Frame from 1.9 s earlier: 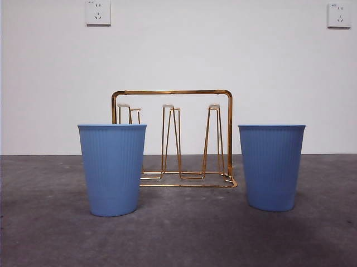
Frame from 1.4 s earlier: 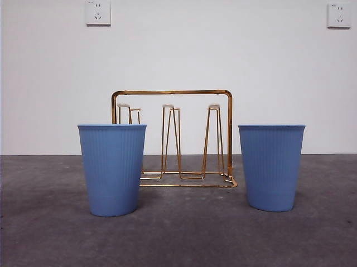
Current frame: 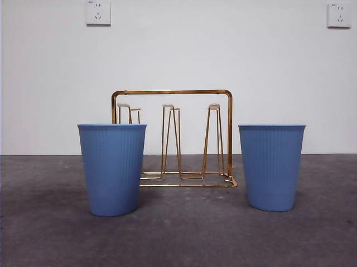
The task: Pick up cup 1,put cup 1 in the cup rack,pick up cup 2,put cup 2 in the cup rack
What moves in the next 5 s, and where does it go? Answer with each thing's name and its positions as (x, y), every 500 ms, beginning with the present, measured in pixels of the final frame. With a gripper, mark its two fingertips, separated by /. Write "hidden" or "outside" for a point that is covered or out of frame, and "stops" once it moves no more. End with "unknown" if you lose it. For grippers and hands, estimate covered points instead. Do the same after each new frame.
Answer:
blue ribbed cup: (272, 166) (272, 166) (270, 164) (270, 97) hidden hidden hidden hidden hidden hidden hidden
right gripper: outside (280, 83)/(330, 106) (270, 145)/(302, 152) (296, 87)/(302, 89) outside outside outside outside outside outside outside

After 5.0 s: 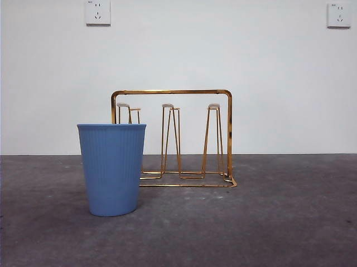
blue ribbed cup: hidden hidden hidden hidden (218, 36) (217, 61) (217, 70) (214, 79) (213, 98) (215, 125) (217, 140)
left gripper: outside outside outside outside (196, 36)/(241, 27) (196, 61)/(238, 55) (197, 68)/(238, 63) (194, 76)/(234, 72) (194, 94)/(232, 92) (196, 121)/(235, 120) (197, 133)/(236, 133)

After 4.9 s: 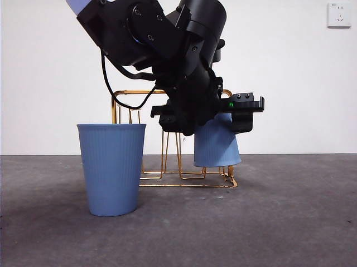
blue ribbed cup: (216, 140) (219, 140) (224, 138) (226, 135) stops
blue ribbed cup: (113, 168) (113, 168) (113, 168) (113, 168) (113, 168) (113, 168) (113, 168) (113, 168) (113, 168) (114, 151) (137, 15)
left gripper: (197, 133)/(235, 133) (199, 133)/(238, 133) (203, 145)/(248, 145) (205, 159)/(256, 159) (203, 122)/(257, 119) (203, 46)/(257, 33) outside outside outside outside outside
right gripper: outside outside outside outside outside outside outside (122, 65)/(170, 95) (116, 127)/(163, 147) (135, 136)/(154, 144) (164, 13)/(170, 16)

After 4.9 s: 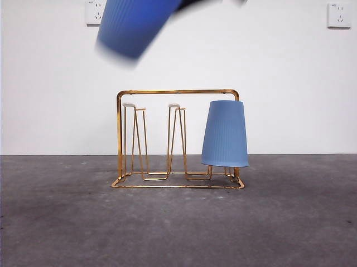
blue ribbed cup: (137, 15) hidden hidden hidden hidden hidden hidden hidden (116, 1) (109, 14) (125, 48)
left gripper: outside outside outside outside outside outside outside outside outside (86, 8)/(132, 2) (105, 49)/(146, 47)

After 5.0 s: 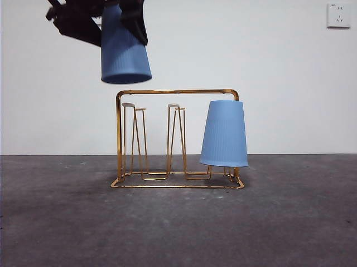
blue ribbed cup: (124, 46) (128, 81) (131, 112) (134, 130) (133, 133) stops
left gripper: (105, 47)/(146, 45) (110, 81)/(150, 81) (114, 110)/(153, 113) (118, 128)/(155, 132) (113, 142)/(153, 146) (96, 148)/(142, 148) (79, 125)/(128, 120) outside outside outside outside

